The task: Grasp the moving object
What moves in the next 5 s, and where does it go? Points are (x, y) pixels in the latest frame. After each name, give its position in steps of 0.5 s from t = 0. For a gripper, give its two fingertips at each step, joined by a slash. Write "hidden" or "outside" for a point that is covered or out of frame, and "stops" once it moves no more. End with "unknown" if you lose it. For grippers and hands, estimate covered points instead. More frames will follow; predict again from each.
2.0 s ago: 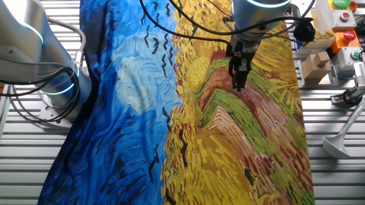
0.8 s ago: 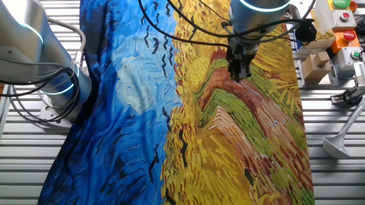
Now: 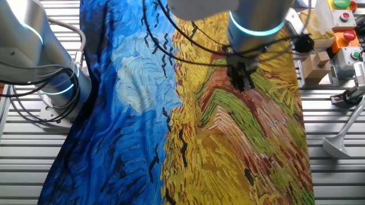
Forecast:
yellow octopus toy with pink hat: hidden hidden hidden hidden hidden hidden (203, 13) (205, 14) (206, 16) (208, 17) (209, 18)
gripper: (234, 86)/(234, 86) (243, 97)/(243, 97) (250, 106)/(250, 106) (253, 107)/(253, 107) (253, 107)/(253, 107) (253, 107)/(253, 107) (253, 107)/(253, 107) (250, 84)/(250, 84) (245, 66)/(245, 66) (244, 63)/(244, 63) (231, 43)/(231, 43)

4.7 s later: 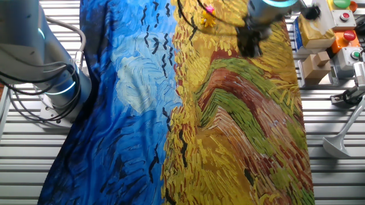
yellow octopus toy with pink hat: (208, 17) (210, 18) (212, 19) (212, 20) (213, 20) (215, 21) (216, 21) (216, 21) stops
gripper: (240, 54)/(240, 54) (228, 40)/(228, 40) (228, 39)/(228, 39) (226, 35)/(226, 35) (223, 24)/(225, 28) (221, 20)/(227, 32) (217, 13)/(228, 32) (212, 5)/(223, 26) (212, 12)/(220, 28) (212, 14)/(220, 29) (216, 16)/(221, 26)

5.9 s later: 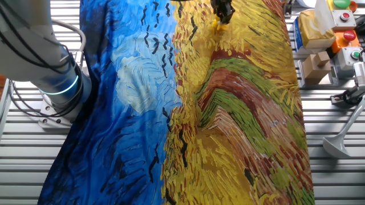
yellow octopus toy with pink hat: (220, 22) (220, 24) (219, 26) (218, 28) (218, 50) (218, 56) (224, 68) (229, 80) stops
gripper: (217, 17)/(222, 26) (216, 23)/(223, 32) (216, 24)/(223, 33) (216, 28)/(222, 37) (217, 47)/(224, 56) (216, 53)/(224, 62) (223, 63)/(230, 73) (226, 76)/(234, 85) (226, 78)/(234, 86) (226, 77)/(234, 86) (220, 73)/(235, 89)

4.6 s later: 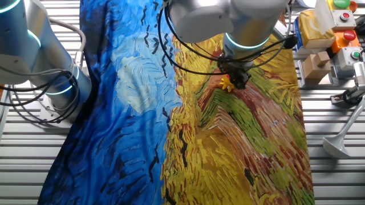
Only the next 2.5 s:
gripper: (225, 76)/(234, 86) (219, 73)/(235, 89) (216, 76)/(232, 93) (219, 79)/(230, 92) (224, 87)/(224, 88) (228, 102)/(228, 102)

